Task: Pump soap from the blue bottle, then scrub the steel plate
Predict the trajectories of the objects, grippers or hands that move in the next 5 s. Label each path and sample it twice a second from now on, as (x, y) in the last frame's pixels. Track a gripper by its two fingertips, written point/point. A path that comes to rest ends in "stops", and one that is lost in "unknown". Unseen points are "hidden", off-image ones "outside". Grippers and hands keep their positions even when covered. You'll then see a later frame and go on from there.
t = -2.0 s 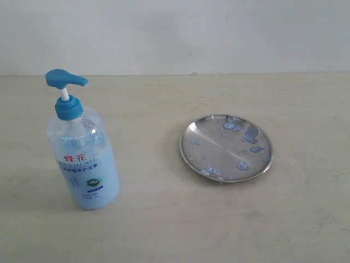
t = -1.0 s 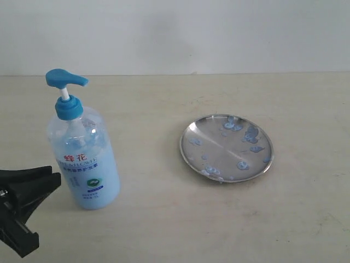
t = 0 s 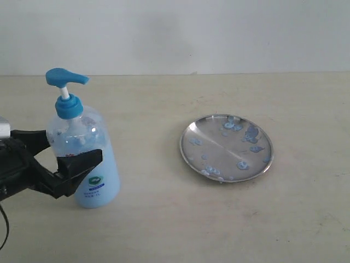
blue pump soap bottle: (83, 148) (85, 136) (90, 133) (99, 136) (112, 126) (148, 113) (155, 110) (159, 105) (160, 103) (161, 102) (172, 95)
robot's left gripper: (64, 134)/(100, 154) (89, 139)/(118, 158) (94, 138)/(118, 155) (107, 138)/(125, 166) (116, 123)/(133, 151) (144, 109)/(160, 140) (148, 110)/(164, 141) (155, 101)/(171, 130) (158, 102)/(176, 130) (157, 102)/(175, 130) (164, 92)/(188, 114)
robot's right gripper: outside outside outside outside outside outside (232, 56)/(232, 56) (186, 23)/(186, 23) (175, 49)/(175, 49) (176, 53)/(176, 53) (211, 5)/(211, 5)

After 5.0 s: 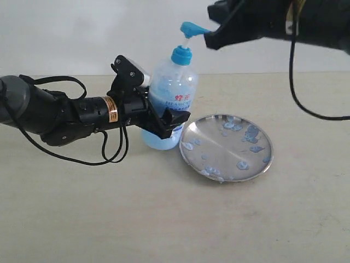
blue pump soap bottle: (172, 95) (160, 99) (151, 100) (148, 100) stops
robot's left gripper: (164, 92)/(188, 114) (157, 96)/(182, 115) (146, 92)/(172, 108) (148, 94)/(173, 112) (144, 83)/(176, 103) (61, 1)/(96, 20) outside outside outside outside outside
robot's right gripper: (211, 5)/(211, 5) outside outside outside outside (304, 15)/(304, 15) outside outside (249, 103)/(249, 103) (226, 108)/(226, 108) (238, 114)/(238, 114)

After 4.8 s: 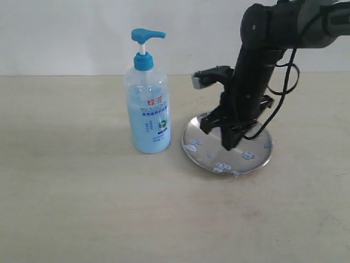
robot's right gripper: (229, 144)/(229, 144) (250, 139)/(250, 139) (253, 116)/(253, 116) (239, 103)/(239, 103) (244, 121)/(244, 121) outside outside outside outside outside outside

